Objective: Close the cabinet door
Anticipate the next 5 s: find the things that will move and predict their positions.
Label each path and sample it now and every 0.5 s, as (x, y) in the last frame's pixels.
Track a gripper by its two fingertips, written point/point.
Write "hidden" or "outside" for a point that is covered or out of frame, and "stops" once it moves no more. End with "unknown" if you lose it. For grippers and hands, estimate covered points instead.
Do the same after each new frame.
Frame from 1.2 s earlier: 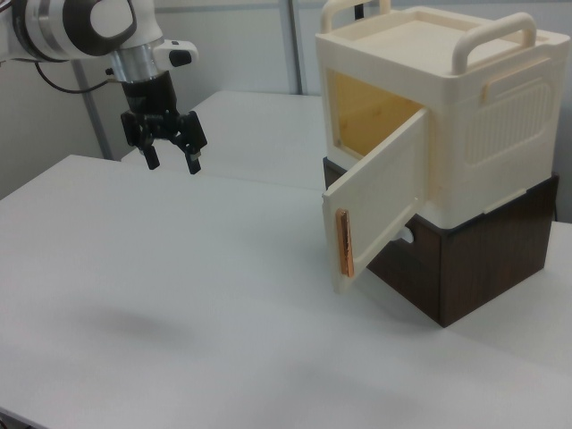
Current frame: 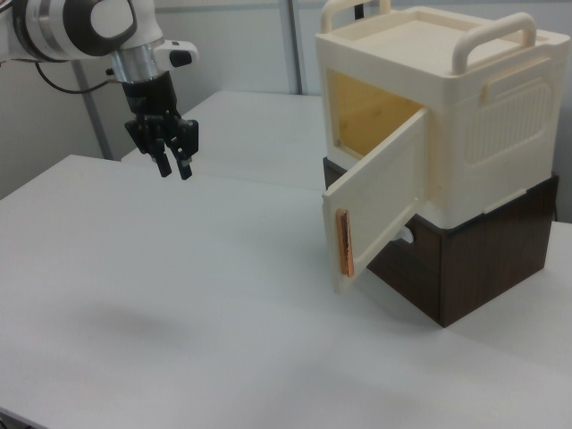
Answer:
cream cabinet door with orange handle: (377, 199) (377, 199) (377, 199) (377, 199) (377, 199) (374, 196) (362, 184) (350, 173) (354, 156) (379, 135) (379, 135)
gripper: (189, 177)/(168, 174) (180, 176)/(180, 176) (207, 140)/(206, 140) (261, 119)/(261, 119) (345, 127)/(344, 126) (385, 161)/(385, 161) (390, 201)/(389, 200) (361, 182)/(360, 182) (312, 129)/(312, 129) (326, 117)/(325, 117) (334, 107)/(333, 107)

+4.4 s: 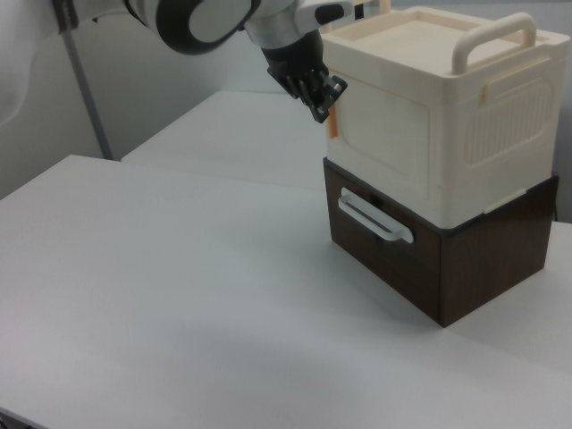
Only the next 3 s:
gripper: (324, 118)/(323, 118) (335, 108)/(335, 108) (286, 129)/(285, 129) (219, 159)/(219, 159) (183, 172)/(177, 171) (198, 170)/(161, 167) (198, 169)/(160, 165)

